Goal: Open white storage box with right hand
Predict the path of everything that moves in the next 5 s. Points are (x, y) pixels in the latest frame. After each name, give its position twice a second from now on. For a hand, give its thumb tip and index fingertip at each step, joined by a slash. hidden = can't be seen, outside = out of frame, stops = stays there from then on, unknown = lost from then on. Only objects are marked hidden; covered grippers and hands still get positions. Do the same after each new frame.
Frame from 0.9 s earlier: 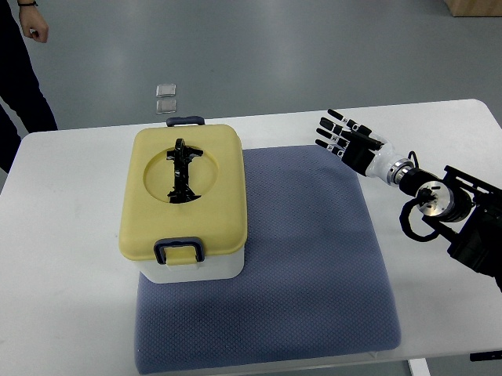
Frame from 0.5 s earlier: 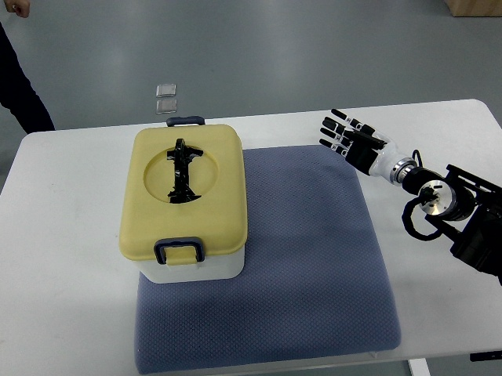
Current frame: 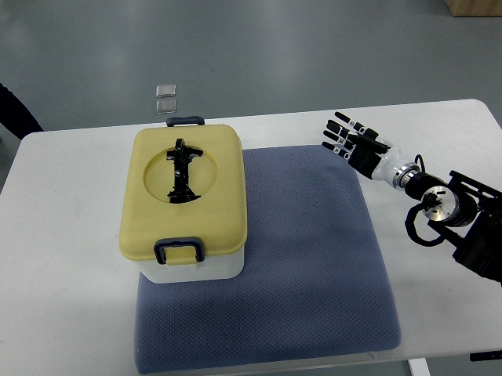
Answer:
yellow box lid with black handle: (184, 190) (184, 190) (184, 190) (184, 190) (184, 190) (184, 190) (184, 190) (184, 190) (184, 190) (180, 190) (169, 179)
right white and black robot hand: (329, 125)/(336, 114) (333, 130)/(333, 108) (318, 126)/(318, 86) (287, 114)/(262, 60) (238, 130)/(169, 101) (209, 148)/(124, 138) (205, 160)/(125, 155) (204, 170)/(132, 164) (194, 168)/(158, 172) (188, 163)/(168, 167) (180, 136)/(158, 140)

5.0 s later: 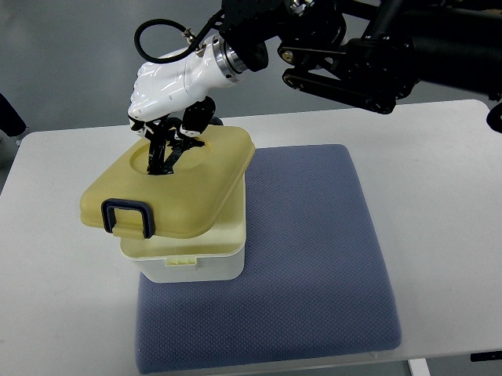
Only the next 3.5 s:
yellow box lid with black handle: (169, 179) (224, 123) (315, 128) (325, 164) (327, 190) (322, 194) stops
right white and black robot hand: (180, 136)/(158, 139) (242, 76)/(222, 77) (332, 86)/(312, 85) (350, 130)/(331, 132) (342, 162)/(311, 157) (346, 163)/(288, 135) (326, 133)/(279, 80) (324, 105)/(307, 70)

